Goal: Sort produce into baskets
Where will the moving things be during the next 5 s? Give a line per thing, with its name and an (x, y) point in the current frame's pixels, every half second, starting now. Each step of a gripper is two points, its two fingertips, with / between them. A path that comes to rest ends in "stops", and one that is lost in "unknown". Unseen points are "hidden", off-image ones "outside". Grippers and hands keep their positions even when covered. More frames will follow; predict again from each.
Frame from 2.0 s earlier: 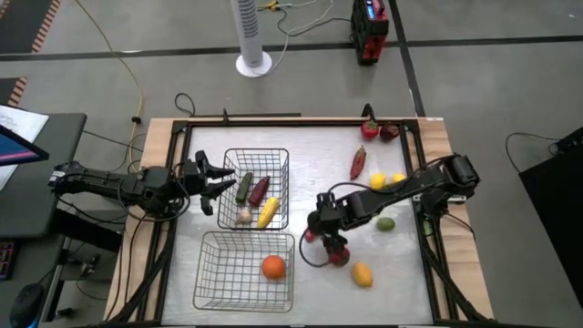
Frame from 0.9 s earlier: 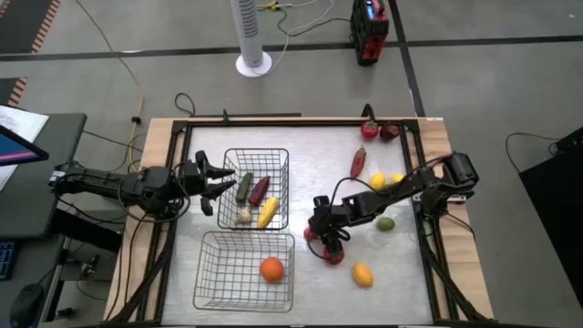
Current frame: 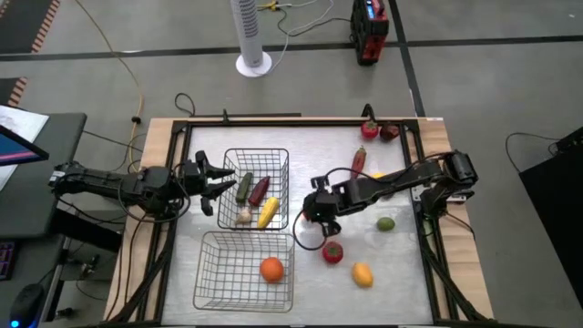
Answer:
orange carrot: (314, 213) (281, 196) (262, 197) (245, 200) stops
yellow-orange mango: (363, 274) (363, 274) (363, 274) (363, 274) (363, 274) (363, 274) (365, 273) (368, 270) (354, 263) (311, 257) (278, 259)
robot's right gripper: (313, 212)/(311, 202) (277, 200)/(276, 187) (280, 201)/(279, 180) (326, 245)/(327, 226) (339, 273)/(342, 249) (361, 277)/(373, 257) (359, 281)/(372, 263) (365, 276)/(373, 262) (368, 265)/(375, 250) (304, 271)/(302, 252) (279, 268)/(274, 244)

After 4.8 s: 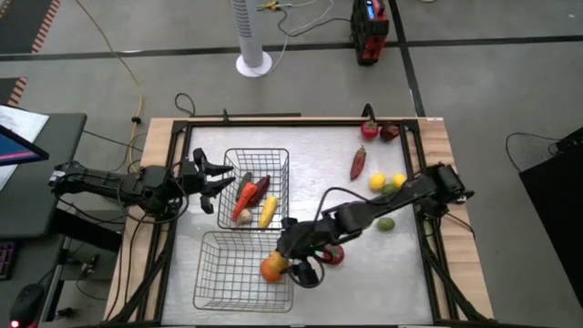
round red fruit: (333, 253) (333, 253) hidden hidden hidden hidden hidden hidden (317, 251) (314, 249) (311, 246)
orange: (271, 270) (271, 283) stops
robot's right gripper: (279, 272)/(274, 251) (293, 255)/(291, 230) (328, 261)/(330, 237) (333, 260)/(335, 237) (337, 256)/(339, 234) (345, 284)/(345, 259) (345, 284)/(344, 260) (332, 270)/(335, 247) (320, 262)/(325, 241) (317, 258)/(321, 240) (319, 257)/(323, 237)

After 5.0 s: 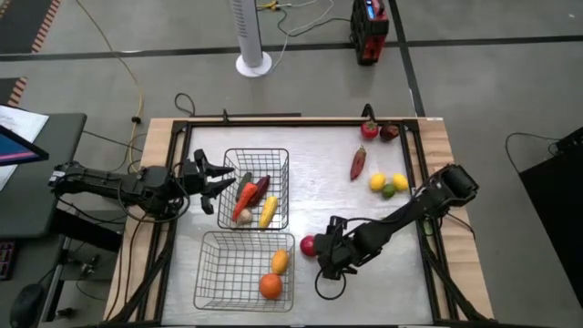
round red fruit: (311, 246) (314, 245) (318, 244) (300, 248) (266, 255) (243, 268) (221, 282) stops
long red pepper: (358, 163) (358, 163) (358, 163) (358, 163) (358, 163) (358, 163) (358, 163) (359, 164) (360, 165) (361, 166) (338, 170)
robot's right gripper: (319, 257)/(323, 237) (309, 263)/(309, 239) (315, 258)/(315, 238) (289, 265)/(287, 241) (272, 259)/(267, 232) (332, 192)/(339, 172) (354, 165)/(370, 155) (354, 161)/(369, 152) (351, 165)/(366, 157) (351, 168)/(362, 161) (338, 169)/(344, 163)

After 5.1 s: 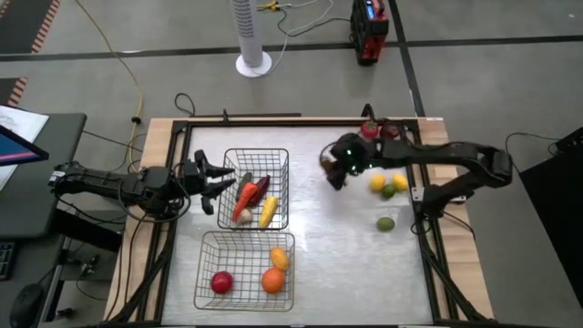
long red pepper: (333, 171) (284, 188) (255, 200) (256, 212) stops
yellow lemon: (377, 181) (377, 181) (377, 181) (377, 181) hidden hidden hidden hidden (360, 169) (356, 169) (346, 173)
robot's right gripper: (324, 173)/(330, 166) (279, 194)/(278, 181) (250, 203)/(251, 187) (287, 180)/(294, 162) (341, 189)/(351, 176) (366, 184)/(380, 175) (367, 182)/(383, 175) (363, 181)/(378, 176) (357, 175)/(370, 167) (353, 174)/(364, 164) (348, 179)/(355, 169)

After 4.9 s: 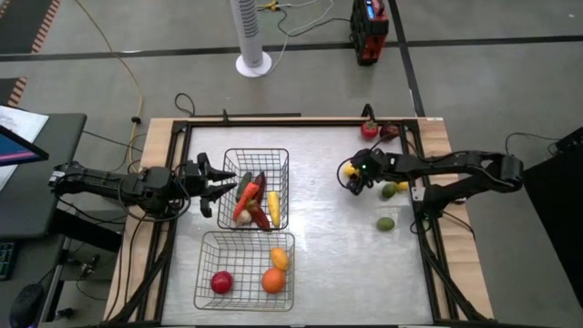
yellow lemon: (352, 169) (322, 188) (302, 227) (281, 252) (246, 261) (230, 253) stops
green lime: (385, 224) (385, 224) (385, 224) (385, 224) (385, 224) (385, 224) (378, 226) (343, 235) (307, 246) (279, 261) (274, 267)
robot's right gripper: (349, 177)/(358, 167) (321, 195)/(325, 183) (303, 236)/(300, 219) (283, 270)/(277, 250) (305, 239)/(307, 217) (379, 234)/(387, 216) (386, 231)/(392, 215) (372, 234)/(375, 223) (298, 255)/(296, 240) (284, 264)/(280, 245) (359, 202)/(362, 184)

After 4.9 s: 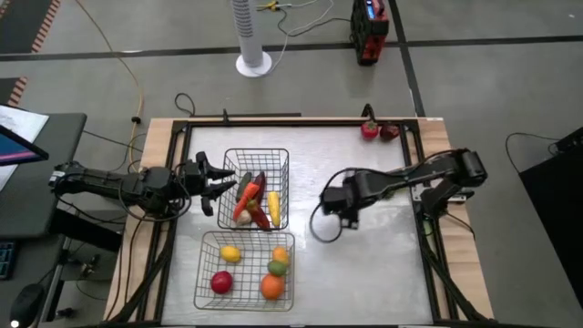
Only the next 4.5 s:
green lime: (277, 268) (265, 264) stops
green lime: (389, 190) hidden hidden hidden hidden (374, 207) (381, 212) (379, 216) hidden hidden
robot's right gripper: (345, 208)/(348, 189) (387, 195)/(393, 179) (394, 196)/(398, 183) (387, 192)/(388, 188) (367, 195)/(371, 182) (358, 208)/(364, 194) (368, 215)/(377, 203) (369, 217)/(377, 204) (376, 223)/(383, 209) (372, 220)/(385, 211)

